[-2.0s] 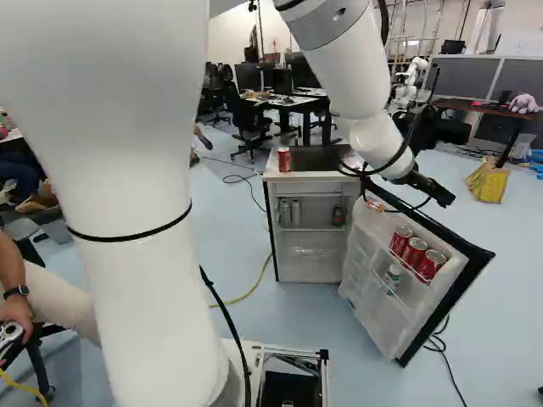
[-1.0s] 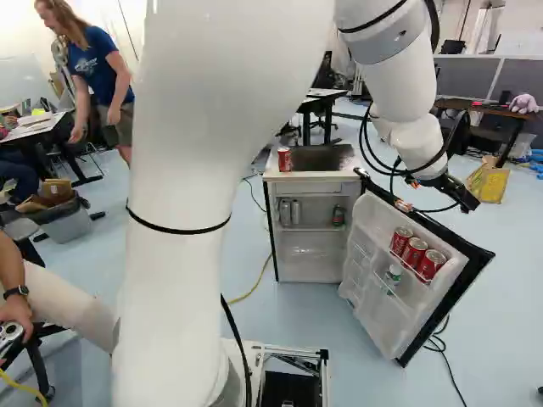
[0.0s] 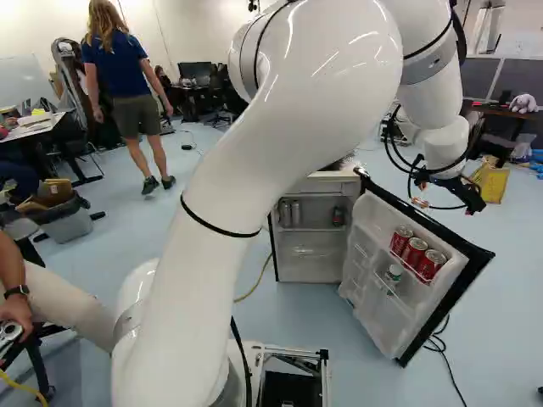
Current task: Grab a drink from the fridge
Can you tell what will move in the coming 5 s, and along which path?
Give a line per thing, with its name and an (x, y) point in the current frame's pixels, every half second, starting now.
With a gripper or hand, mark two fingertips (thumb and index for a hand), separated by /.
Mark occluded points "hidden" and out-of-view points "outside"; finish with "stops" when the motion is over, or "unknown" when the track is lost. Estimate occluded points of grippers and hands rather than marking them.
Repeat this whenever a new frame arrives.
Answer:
black mini fridge door: (407, 271) (407, 271) (407, 271) (407, 271) (407, 271) (404, 272) (396, 274) (384, 276) (368, 276) (352, 273) (342, 268)
red soda can: (400, 242) (400, 242) (400, 242) (400, 242) (400, 242) (397, 242) (388, 244) (374, 244) (360, 244) (349, 242) hidden
red soda can: (414, 254) (414, 254) (414, 254) (414, 254) (414, 254) (410, 254) (397, 255) (380, 256) (363, 255) (348, 253) hidden
red soda can: (430, 266) (430, 266) (430, 266) (430, 266) (430, 266) (425, 267) (410, 269) (389, 270) (367, 268) (348, 264) hidden
small bottle with green label: (391, 280) (391, 280) (391, 280) (391, 280) (391, 280) (388, 280) (379, 281) (366, 281) (356, 280) hidden hidden
black robot gripper: (478, 211)/(484, 204) (475, 218)/(481, 211) (473, 223)/(478, 216) (475, 228)/(481, 221) (477, 235)/(483, 228) (476, 243)/(483, 236) (472, 251)/(479, 244) (462, 260)/(469, 253) (447, 264)/(454, 257) (427, 266)/(434, 259) (405, 265)/(413, 258)

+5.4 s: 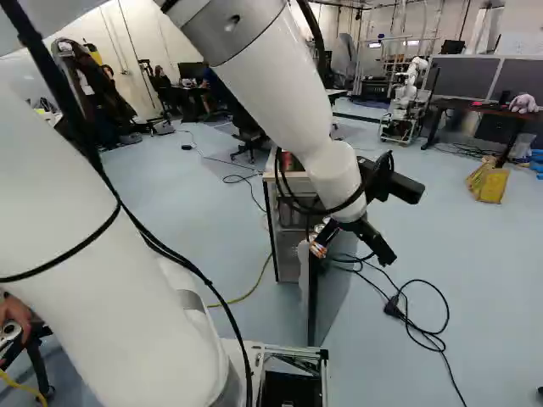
black mini fridge door: (333, 265) (327, 260) (323, 255) (320, 250) (317, 245) (315, 240) (315, 238) stops
black robot gripper: (388, 265)/(395, 258) (367, 259)/(374, 252) (347, 249)/(354, 242) (330, 237)/(337, 231) (317, 226)/(323, 220) (310, 217)/(315, 212) (309, 217)/(314, 212) (311, 219)/(316, 214) (316, 220)/(321, 214) (319, 217)/(323, 212) (318, 214)/(323, 209)

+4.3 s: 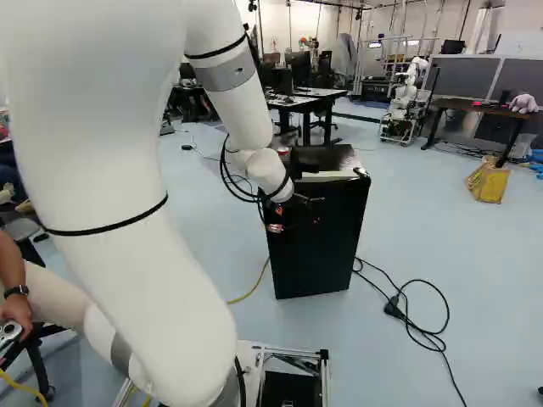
black robot gripper: (319, 219)/(323, 213) (319, 215)/(323, 210) (318, 212)/(322, 207) (314, 209)/(319, 204) (311, 206)/(315, 201) (308, 202)/(312, 197) (304, 200)/(309, 195) (303, 199)/(307, 193) (304, 198)/(307, 193) (305, 198)/(306, 193) (300, 183)/(298, 178)

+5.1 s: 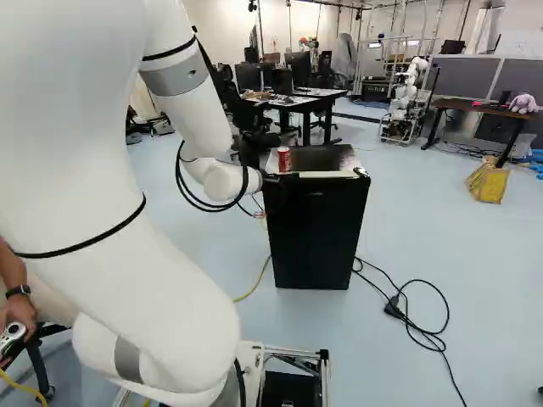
black robot gripper: (299, 177)/(296, 173) (304, 165)/(287, 158) (303, 163)/(281, 155) (302, 162)/(275, 153) (301, 161)/(274, 153) (300, 160)/(273, 153) (299, 160)/(272, 153) (299, 160)/(272, 153) (300, 160)/(273, 153) (300, 162)/(274, 154) (294, 161)/(275, 156)

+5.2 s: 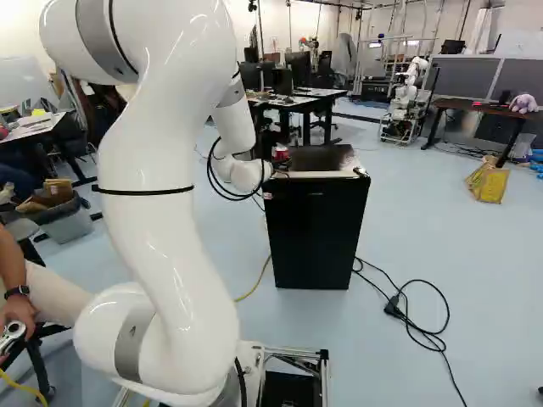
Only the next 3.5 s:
red soda can: (283, 159) (282, 153) (281, 148) (279, 150) (274, 154) (265, 164) (258, 175) (253, 185)
black robot gripper: (291, 160)/(276, 157) (291, 156)/(274, 153) (290, 152)/(273, 148) (288, 154)/(271, 150) (284, 158)/(266, 154) (276, 167)/(257, 164) (269, 179)/(249, 175) (264, 189)/(244, 185)
human hand with wristwatch: (2, 330)/(26, 339) (2, 330)/(26, 339) (2, 327)/(23, 343) (1, 333)/(15, 350) outside outside outside outside

